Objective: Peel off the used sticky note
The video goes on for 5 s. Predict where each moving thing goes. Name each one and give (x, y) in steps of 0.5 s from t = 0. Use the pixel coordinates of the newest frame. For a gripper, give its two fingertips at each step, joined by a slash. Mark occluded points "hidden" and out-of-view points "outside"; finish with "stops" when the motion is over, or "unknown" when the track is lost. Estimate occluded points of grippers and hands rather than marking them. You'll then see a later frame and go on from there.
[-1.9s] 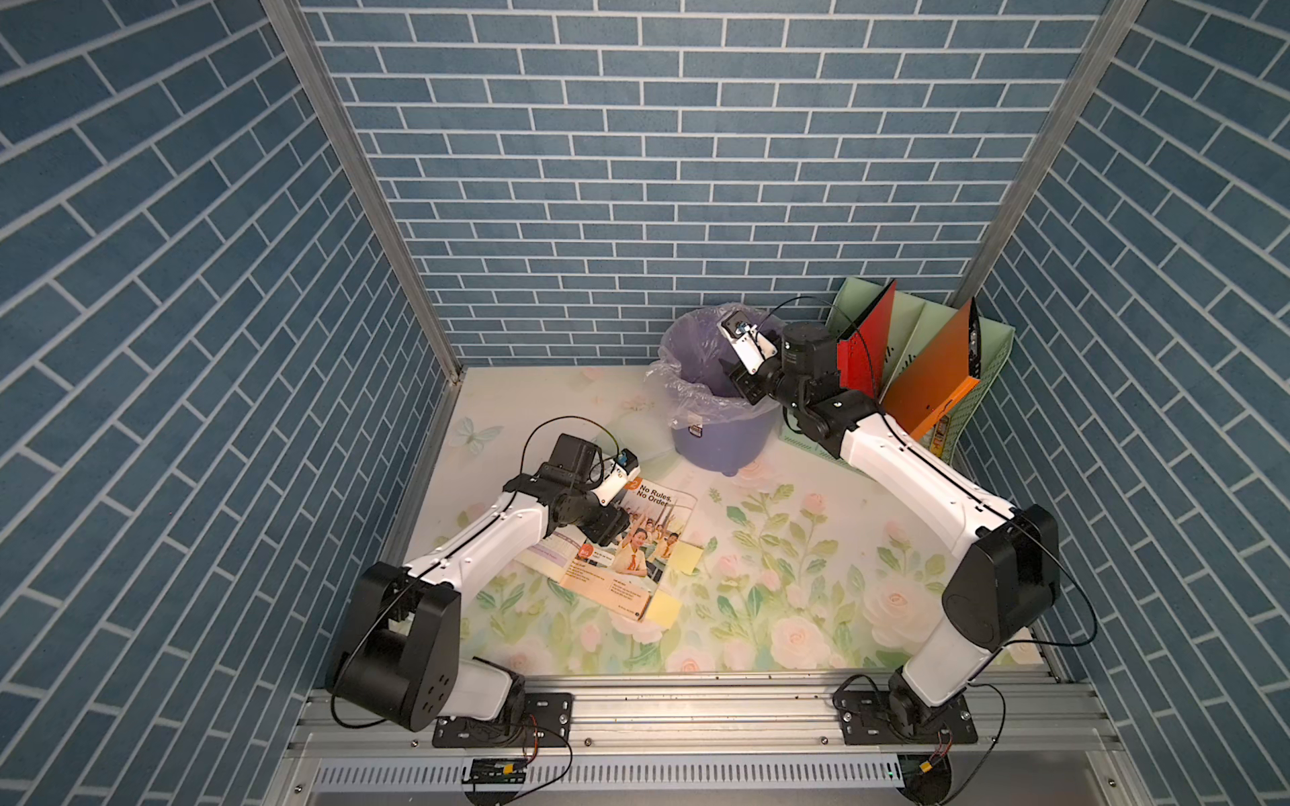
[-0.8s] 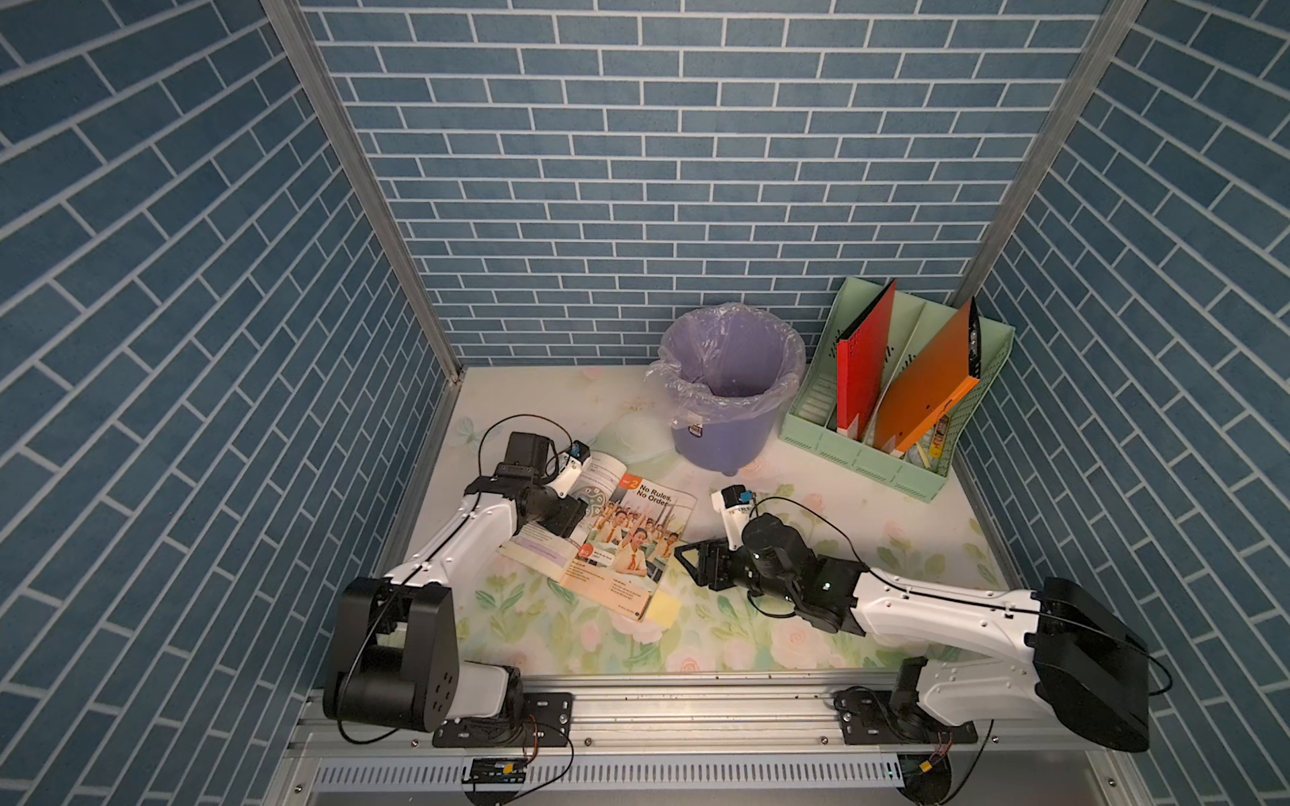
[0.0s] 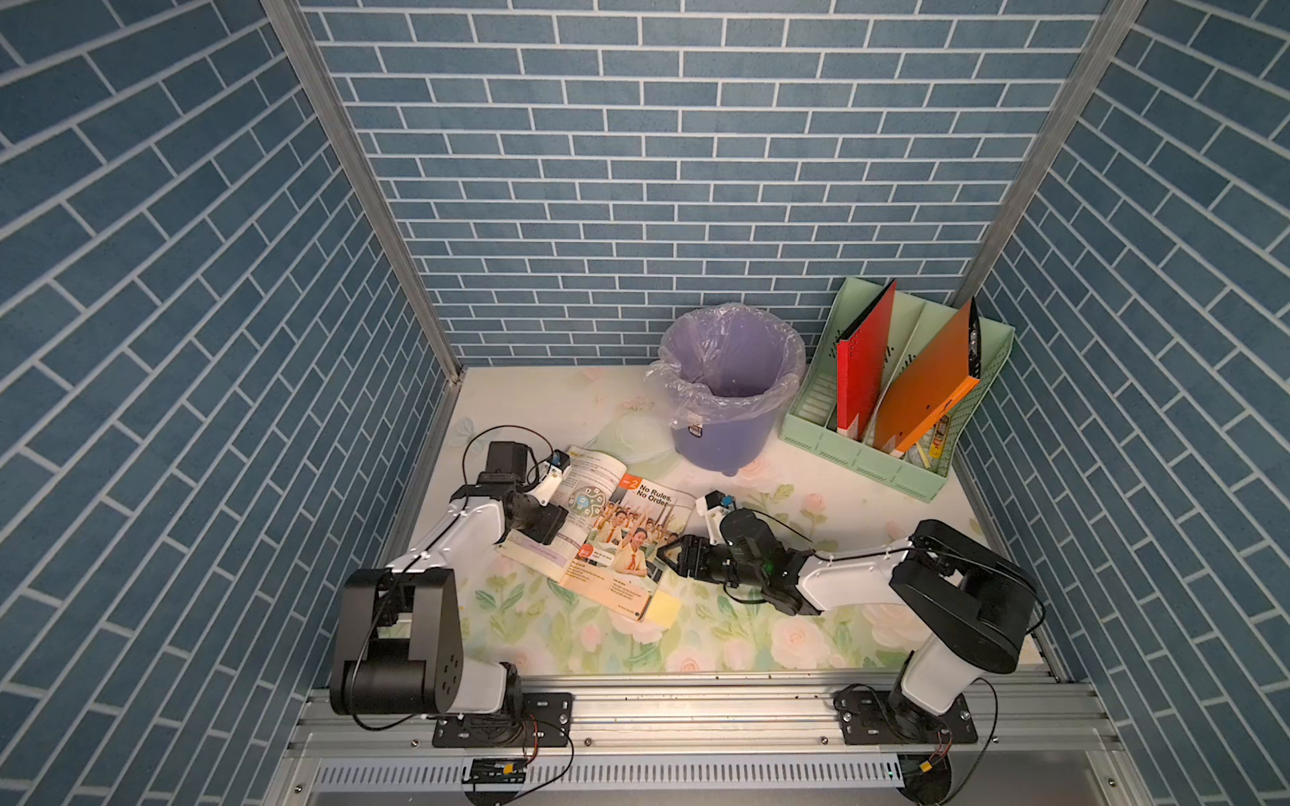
robot's left gripper: (535, 508)/(562, 524) (535, 507)/(562, 523) (536, 508)/(562, 524) (537, 509)/(564, 525) (538, 509)/(564, 525) (527, 494)/(555, 509) (468, 453)/(503, 465) (473, 460)/(507, 472) (475, 460)/(509, 472) (566, 456)/(592, 473) (493, 476)/(521, 488)
robot's right gripper: (659, 552)/(679, 557) (661, 550)/(680, 557) (657, 550)/(673, 556) (656, 549)/(671, 555) (646, 540)/(661, 547) (633, 522)/(634, 522) (575, 492)/(581, 494) (545, 473)/(570, 477) (537, 461)/(566, 465) (593, 488)/(610, 489) (577, 484)/(579, 484)

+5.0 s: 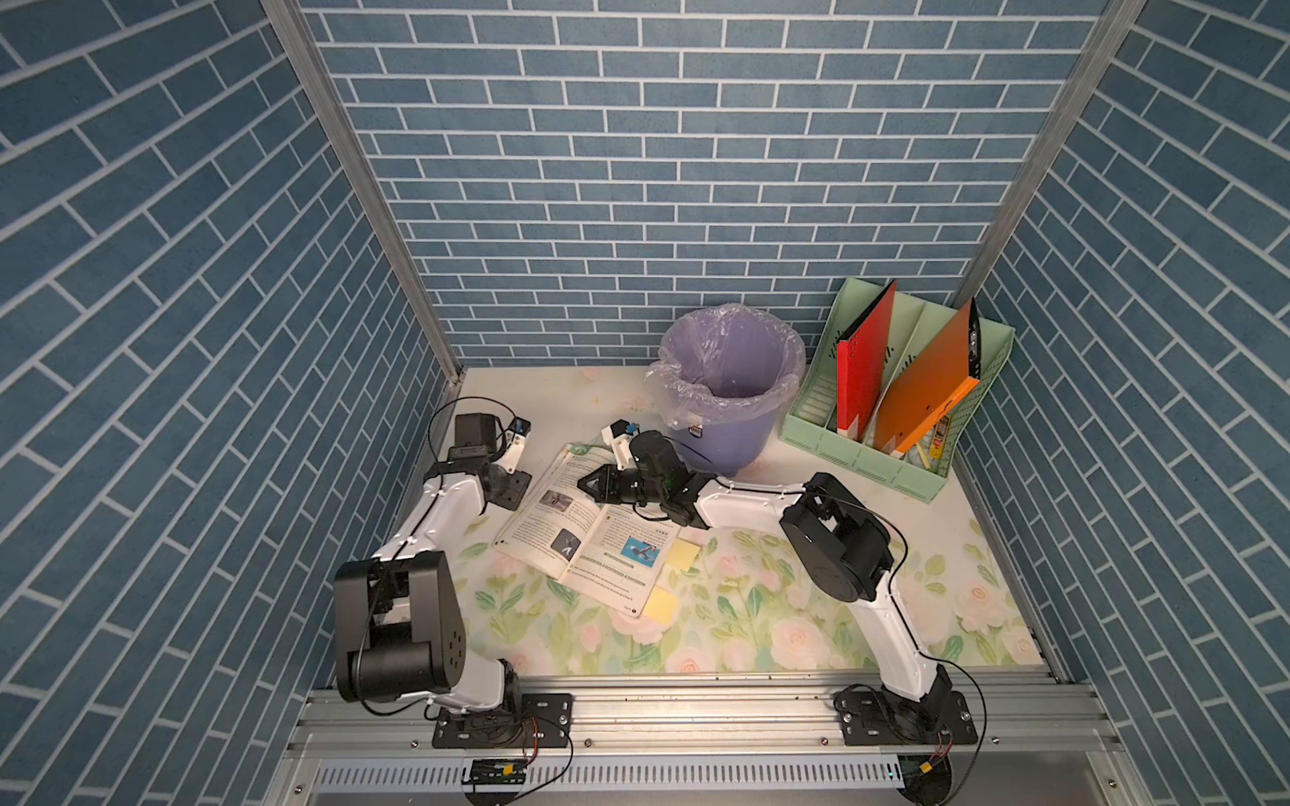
robot's left gripper: (493, 476)/(521, 488) (506, 457)/(535, 469) (532, 501)/(557, 511) (524, 501)/(550, 512) (524, 502)/(549, 514) (523, 501)/(548, 513) (523, 501)/(548, 513) (514, 464)/(543, 477) (487, 450)/(522, 463) stops
robot's right gripper: (577, 484)/(579, 484) (563, 494)/(566, 494) (618, 506)/(636, 508) (647, 536)/(667, 543) (657, 543)/(676, 552) (648, 536)/(666, 544) (641, 535)/(650, 541) (620, 516)/(623, 517) (564, 490)/(581, 494) (538, 473)/(565, 481) (528, 472)/(553, 480)

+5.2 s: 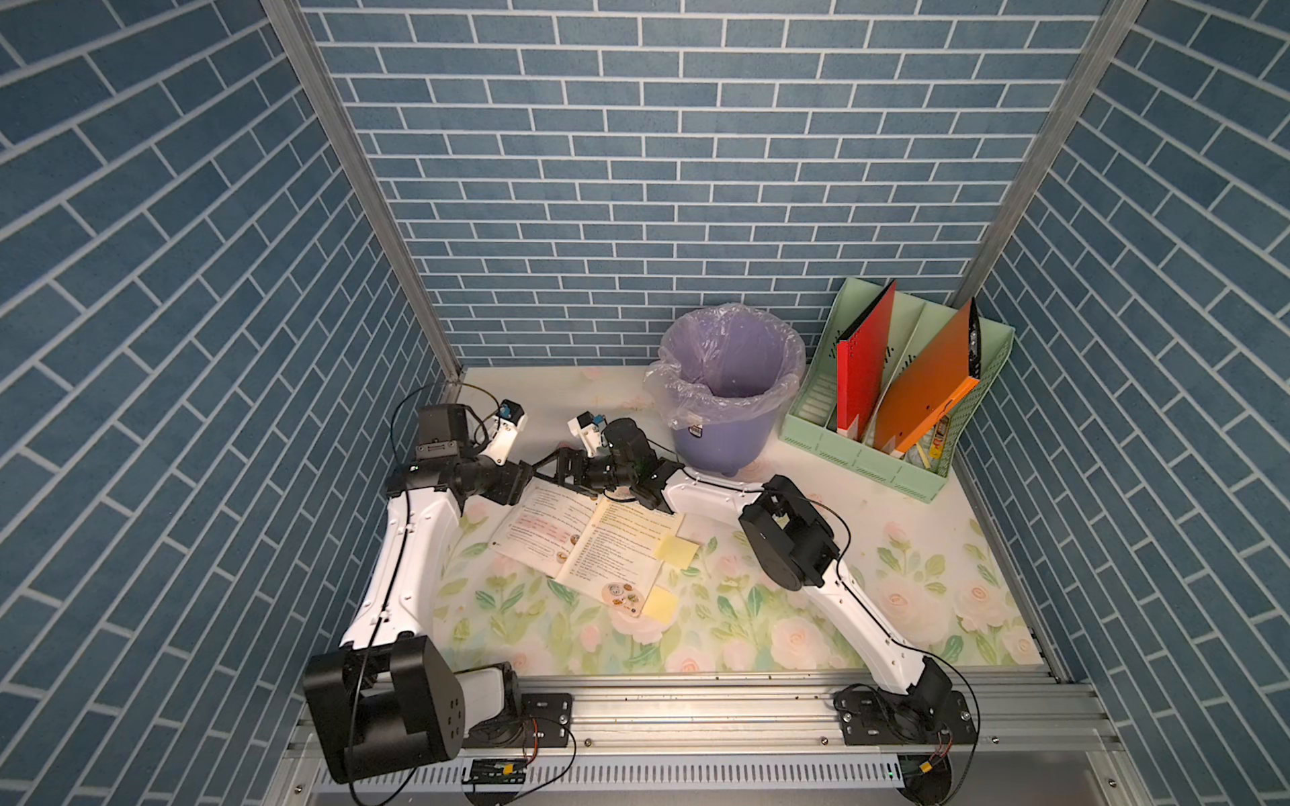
robot's left gripper: (499, 462)/(531, 475) (532, 502)/(554, 506) (533, 499)/(553, 504) (580, 448)/(601, 460) (612, 524)/(631, 540) (617, 548)/(634, 567) stops
robot's right gripper: (528, 472)/(552, 482) (567, 471)/(588, 482) (661, 463)/(702, 454) (699, 537)/(726, 495) (689, 590)/(688, 550) (674, 593)/(667, 564) (672, 574)/(668, 555) (667, 555)/(667, 551) (666, 547)/(665, 545) (668, 537)/(668, 536) (676, 504)/(677, 503)

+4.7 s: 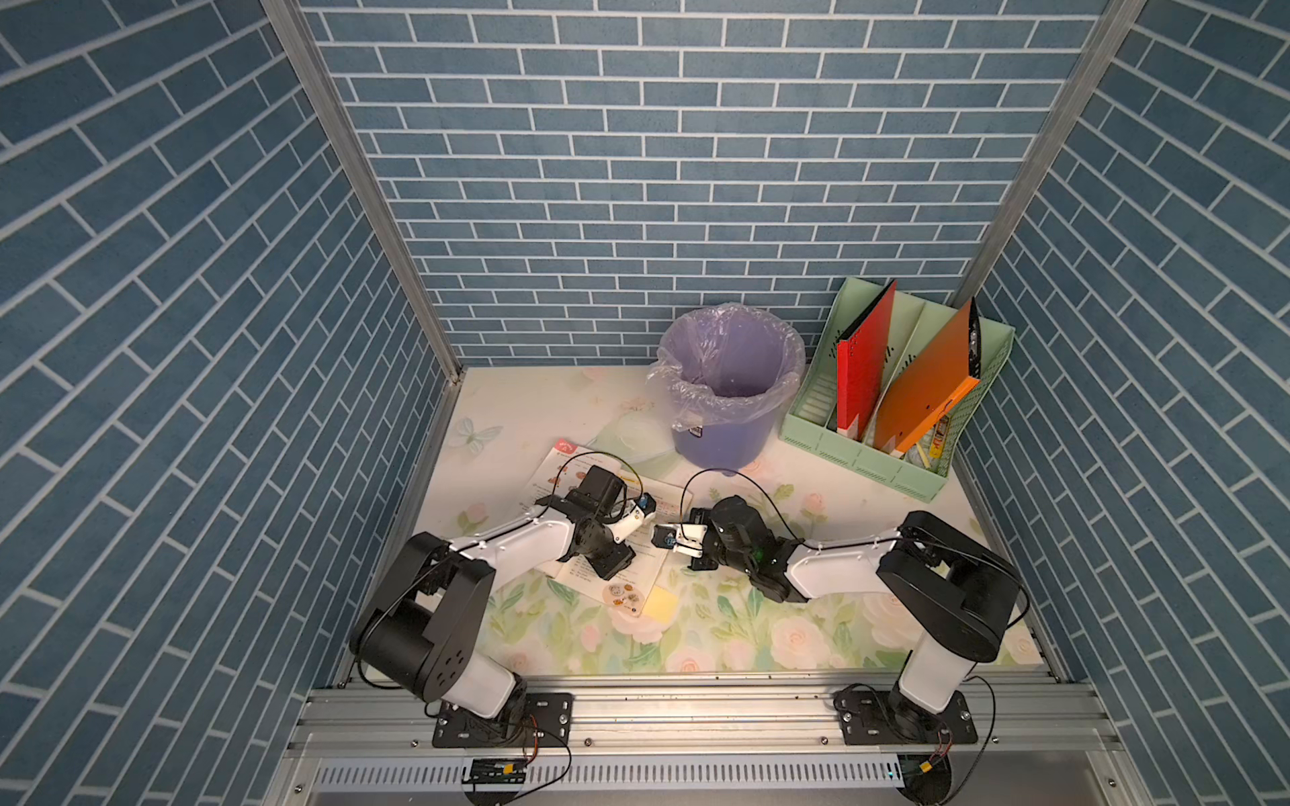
yellow sticky note: (685, 530) hidden (724, 322) hidden hidden hidden hidden hidden hidden hidden hidden
robot's left gripper: (611, 544)/(627, 565) (610, 544)/(626, 564) (600, 502)/(621, 522) (581, 499)/(605, 519) (580, 499)/(604, 519) (576, 494)/(602, 514) (526, 491)/(555, 505) (517, 514)/(544, 527) (528, 529)/(553, 543) stops
robot's right gripper: (671, 526)/(672, 524) (679, 500)/(680, 499) (712, 399)/(713, 398) (726, 321)/(727, 320) (710, 327)/(757, 309) (697, 372)/(745, 354) (730, 445)/(774, 441) (712, 506)/(750, 515) (670, 540)/(703, 549) (655, 552)/(679, 562) (631, 582)/(654, 587)

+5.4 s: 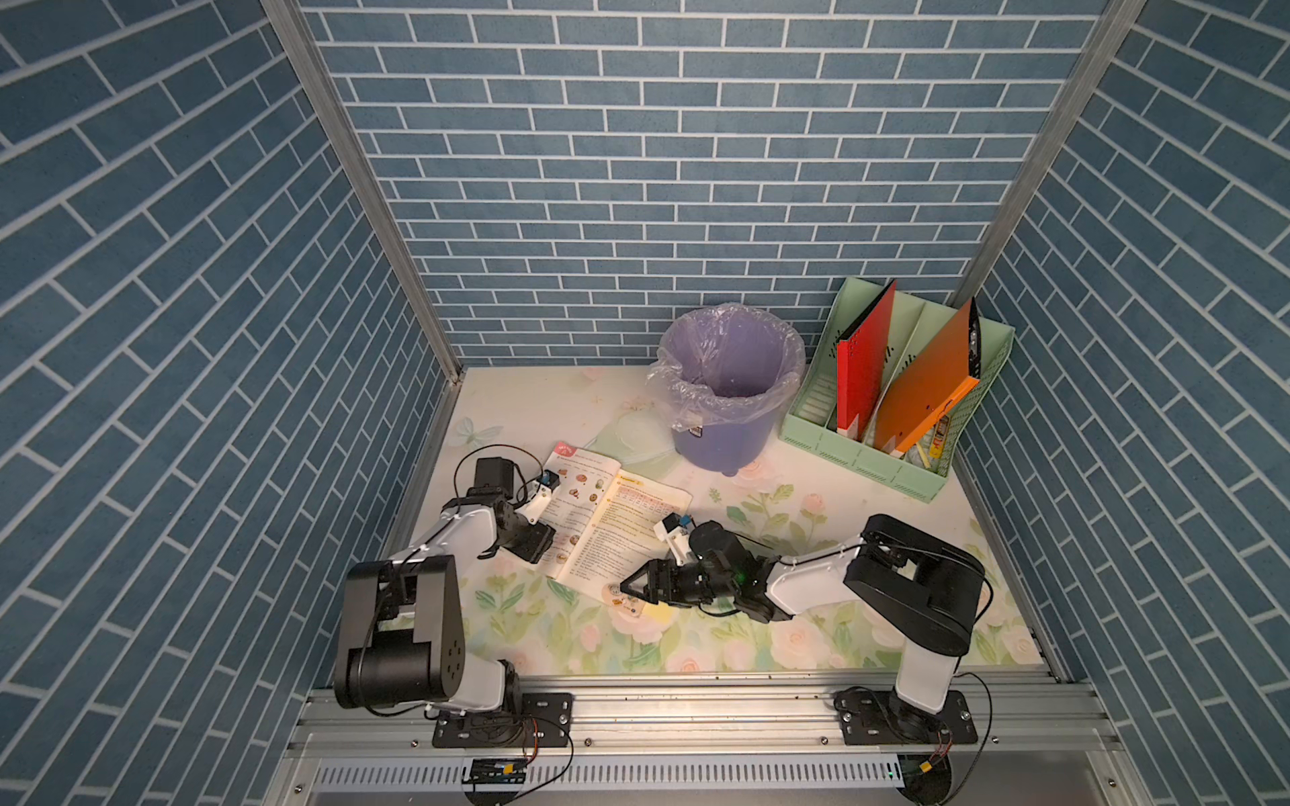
open book: (595, 524) (595, 524) (591, 524) (585, 521) (581, 517) (606, 526) (645, 526) stops
yellow sticky note: (655, 604) (655, 604) (653, 602) (648, 596) (637, 590) (635, 609) (707, 605) (728, 583) stops
robot's left gripper: (525, 531)/(550, 545) (527, 531)/(551, 546) (530, 530)/(554, 546) (530, 534)/(553, 551) (514, 493)/(541, 508) (481, 485)/(510, 498) (482, 484)/(511, 497) (480, 486)/(509, 499) (477, 490)/(506, 504) (534, 481)/(559, 499) (662, 527)/(675, 552)
robot's right gripper: (621, 588)/(643, 592) (632, 594)/(653, 599) (626, 582)/(646, 592) (608, 552)/(623, 560) (609, 553)/(610, 554) (580, 523)/(582, 523) (661, 545)/(663, 544) (618, 524)/(621, 523) (575, 539)/(612, 517) (622, 520)/(655, 507) (725, 570)/(757, 574)

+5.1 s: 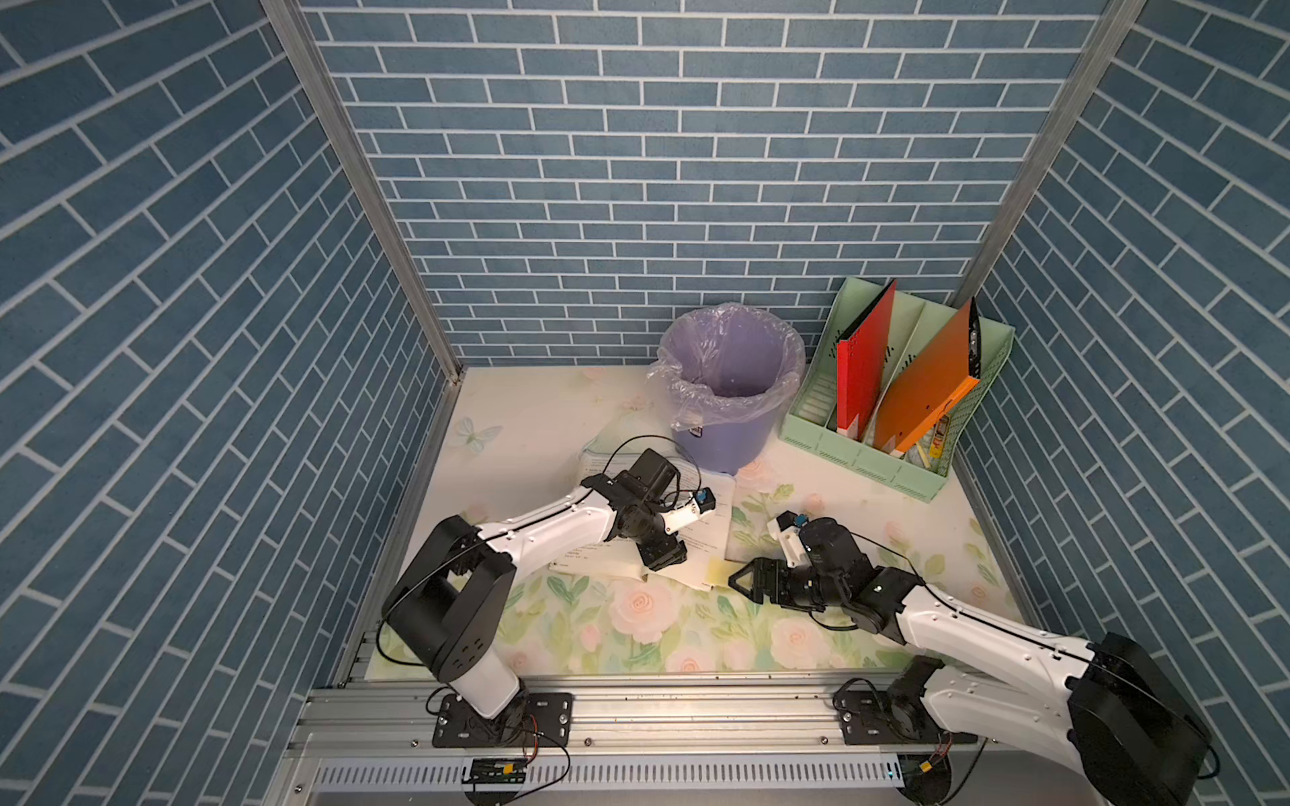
yellow sticky note: (730, 574) (730, 580) (730, 580) (729, 580) (728, 580) (726, 582) (724, 584) (722, 586) (717, 590) (716, 555) (734, 395)
robot's left gripper: (671, 534)/(683, 560) (678, 546)/(688, 572) (677, 546)/(687, 572) (677, 546)/(686, 572) (676, 547)/(686, 573) (676, 547)/(686, 573) (676, 546)/(686, 572) (677, 544)/(687, 569) (676, 543)/(686, 568) (664, 534)/(676, 561) (591, 506)/(614, 533)
robot's right gripper: (731, 581)/(762, 588) (723, 576)/(749, 585) (745, 575)/(768, 587) (742, 569)/(750, 572) (729, 562)/(735, 563) (732, 566)/(733, 565) (731, 571)/(732, 570) (724, 587)/(725, 587) (717, 600)/(718, 599) (712, 565)/(713, 564) (737, 349)/(738, 349)

